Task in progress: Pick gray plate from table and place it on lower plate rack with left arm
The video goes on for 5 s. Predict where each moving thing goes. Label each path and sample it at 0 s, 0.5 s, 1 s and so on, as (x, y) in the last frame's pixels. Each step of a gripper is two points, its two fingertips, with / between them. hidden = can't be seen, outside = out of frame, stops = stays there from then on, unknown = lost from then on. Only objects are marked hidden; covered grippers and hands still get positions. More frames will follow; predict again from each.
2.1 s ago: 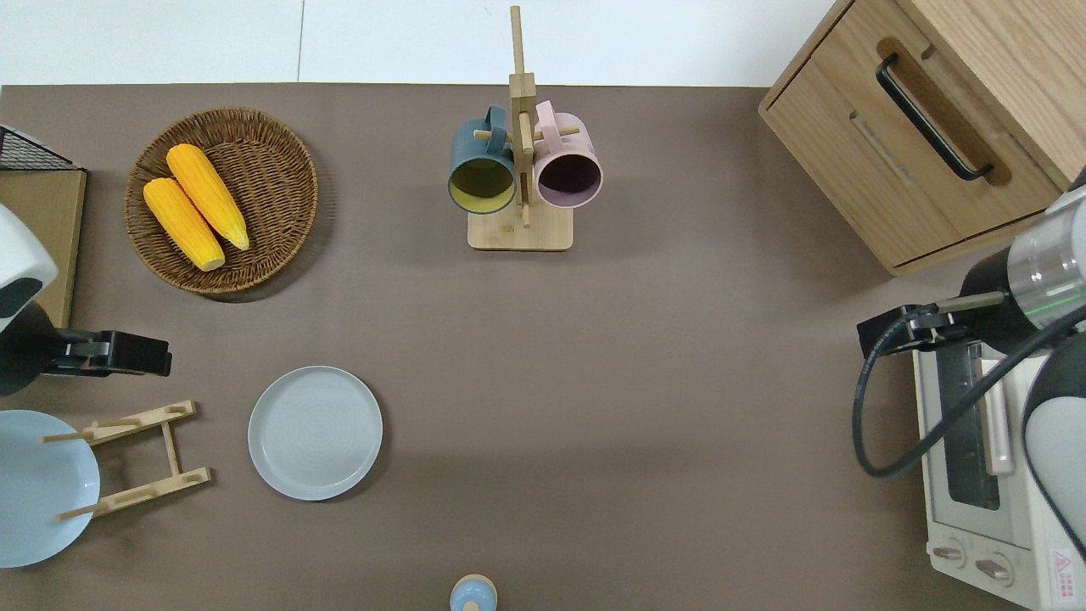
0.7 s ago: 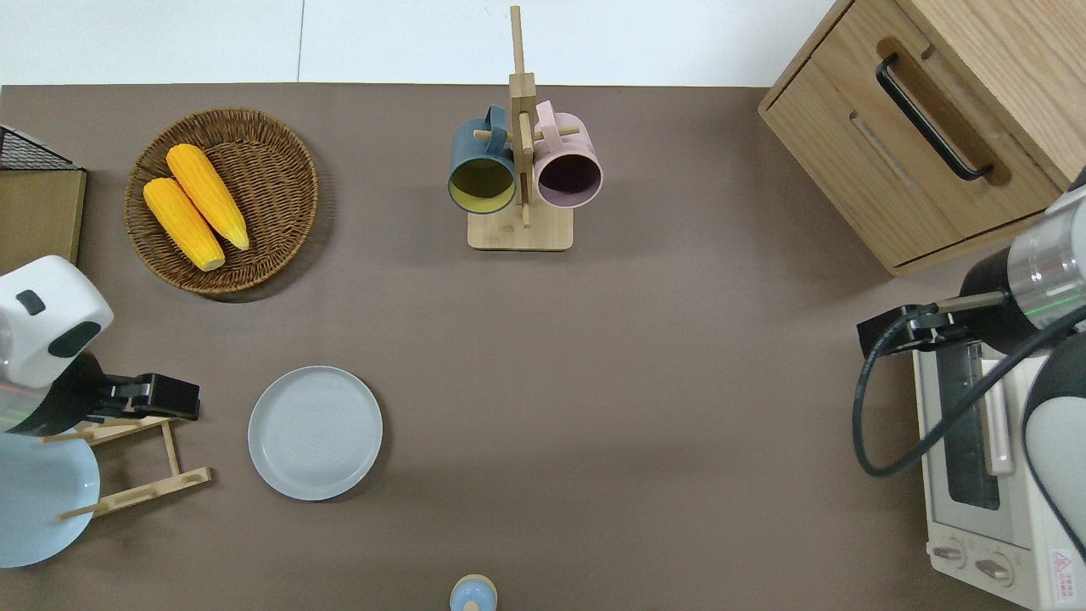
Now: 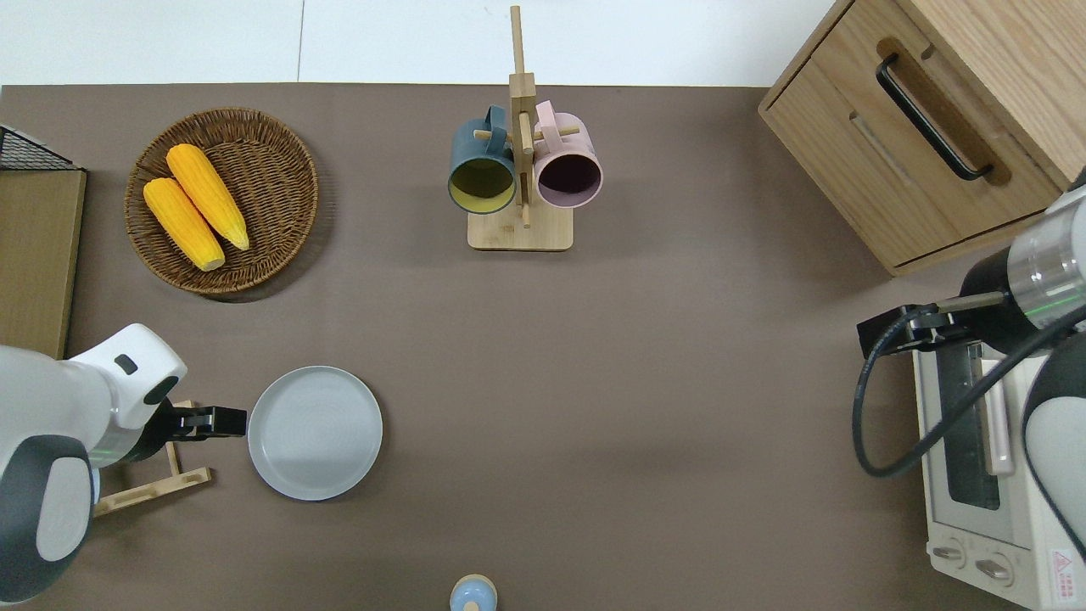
gray plate: (316, 433) (316, 433) (316, 433) (316, 433) (317, 433) (318, 432) (313, 433) (295, 437) (273, 438) (225, 446) (155, 458)
robot's left gripper: (238, 430)/(165, 436) (264, 443)/(197, 449) (279, 455)/(216, 459) (284, 450)/(227, 455) (268, 449)/(252, 450) (262, 443)/(258, 443) (254, 439)/(251, 439) (221, 441)/(217, 441) (196, 441)/(192, 442) (146, 449)/(142, 449) (58, 461)/(54, 461)

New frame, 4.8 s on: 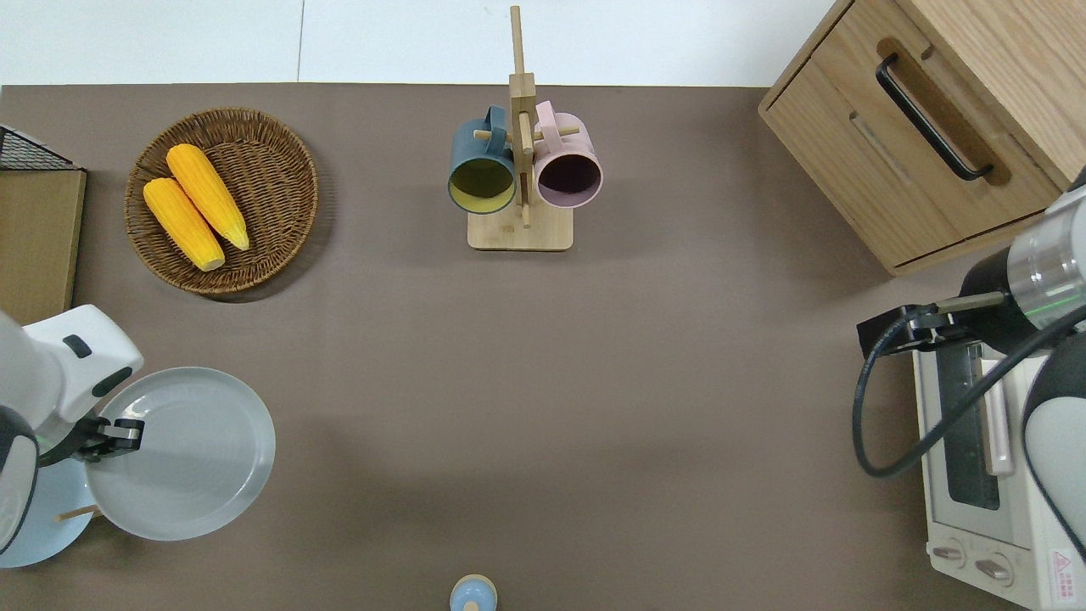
gray plate: (182, 453) (116, 466) (92, 467) (88, 468) (109, 464) (120, 457) stops
robot's left gripper: (93, 456)/(89, 456) (18, 470)/(13, 470) outside outside (39, 471)/(35, 471) (73, 468)/(12, 471) (100, 460)/(3, 465) (136, 442)/(34, 449) (163, 408)/(70, 422) (160, 395)/(73, 405) (165, 323)/(76, 329)

